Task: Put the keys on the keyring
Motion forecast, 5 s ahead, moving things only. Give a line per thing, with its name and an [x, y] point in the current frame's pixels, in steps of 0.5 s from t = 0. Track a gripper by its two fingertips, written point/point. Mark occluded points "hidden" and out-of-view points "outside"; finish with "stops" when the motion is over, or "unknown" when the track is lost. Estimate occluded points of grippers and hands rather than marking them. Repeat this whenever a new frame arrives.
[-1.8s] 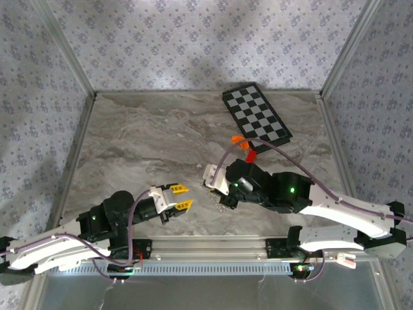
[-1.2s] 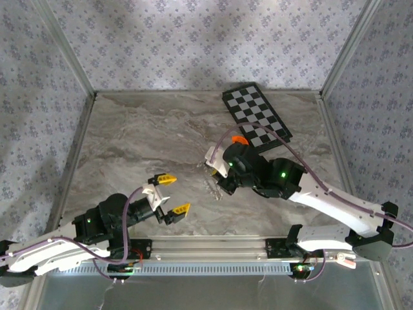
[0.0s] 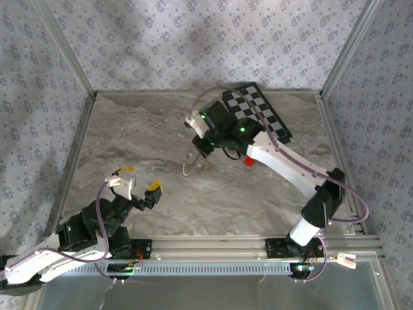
metal disc with keyrings: [192, 160] [187, 146] [185, 143] [186, 143] [187, 143] [186, 150] [184, 157] [185, 164] [188, 170] stops
robot's right gripper: [196, 142]/[196, 142] [185, 132]/[185, 132] [185, 130]/[185, 130] [185, 131]/[185, 131] [186, 141]/[186, 141] [183, 153]/[184, 153] [185, 159]/[185, 159] [193, 172]/[193, 172] [200, 181]/[200, 181] [205, 188]/[205, 188] [205, 189]/[205, 189]

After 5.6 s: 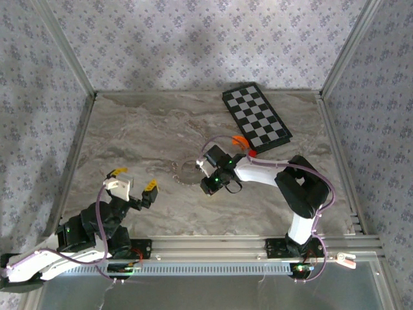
robot's left gripper: [127, 169]/[153, 179] [127, 169]/[153, 179] [131, 169]/[157, 179] [140, 166]/[166, 176] [140, 160]/[165, 167] [133, 158]/[158, 159] [121, 160]/[145, 156] [109, 157]/[133, 151] [106, 162]/[129, 156] [104, 160]/[126, 152] [101, 154]/[124, 146]
robot's right gripper: [204, 190]/[205, 189] [203, 193]/[206, 190] [204, 194]/[209, 189] [210, 192]/[217, 187] [226, 178]/[241, 170] [253, 161]/[275, 158] [281, 156]/[304, 162] [287, 158]/[310, 165] [287, 158]/[310, 164] [287, 156]/[310, 163] [285, 151]/[307, 156]

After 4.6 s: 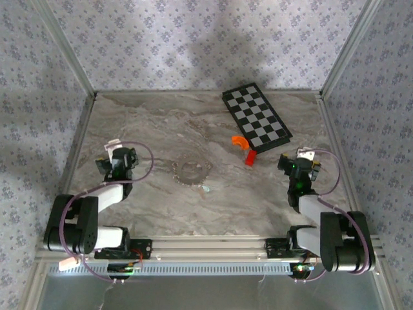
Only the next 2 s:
robot's left gripper: [102, 159]/[125, 151] [101, 155]/[123, 146] [102, 153]/[124, 146] [104, 151]/[126, 144] [111, 151]/[133, 147]
robot's right gripper: [288, 155]/[311, 162] [284, 151]/[307, 156] [282, 148]/[304, 152] stops

